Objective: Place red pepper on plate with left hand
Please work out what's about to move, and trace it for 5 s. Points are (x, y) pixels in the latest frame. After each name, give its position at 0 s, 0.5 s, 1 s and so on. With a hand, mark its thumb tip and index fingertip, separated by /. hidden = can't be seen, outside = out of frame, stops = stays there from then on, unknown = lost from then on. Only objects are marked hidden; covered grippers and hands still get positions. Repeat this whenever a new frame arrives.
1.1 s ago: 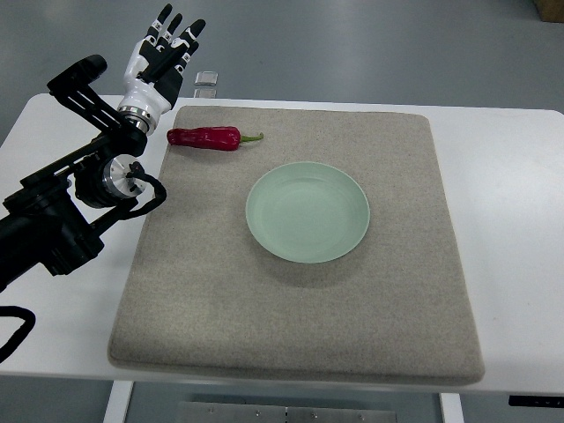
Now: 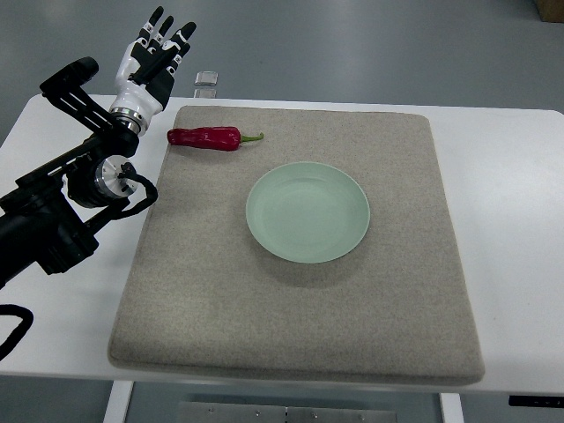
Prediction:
left robot hand: (193, 25)/(161, 8) (188, 30)/(157, 11) (189, 39)/(158, 12) (207, 70)/(175, 19) (221, 118)/(211, 49) (213, 146)/(221, 77) (210, 151)/(220, 94) (215, 153)/(227, 108) (214, 155)/(227, 118) (216, 153)/(227, 125) (213, 150)/(224, 123)

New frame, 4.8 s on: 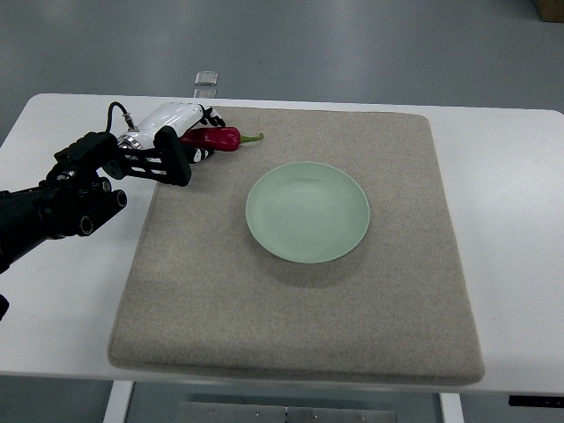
red pepper: (211, 138) (214, 134) (216, 129) (284, 142) (323, 180) (324, 204) (322, 206) (322, 206) (320, 207) stops
left robot hand: (212, 152)/(224, 125) (215, 146)/(225, 121) (218, 140)/(226, 116) (284, 154)/(297, 128) (320, 192)/(338, 167) (321, 215)/(340, 192) (316, 202)/(335, 166) (312, 177)/(329, 118) (279, 123)/(269, 64) (232, 68)/(191, 27) (194, 60)/(156, 42)

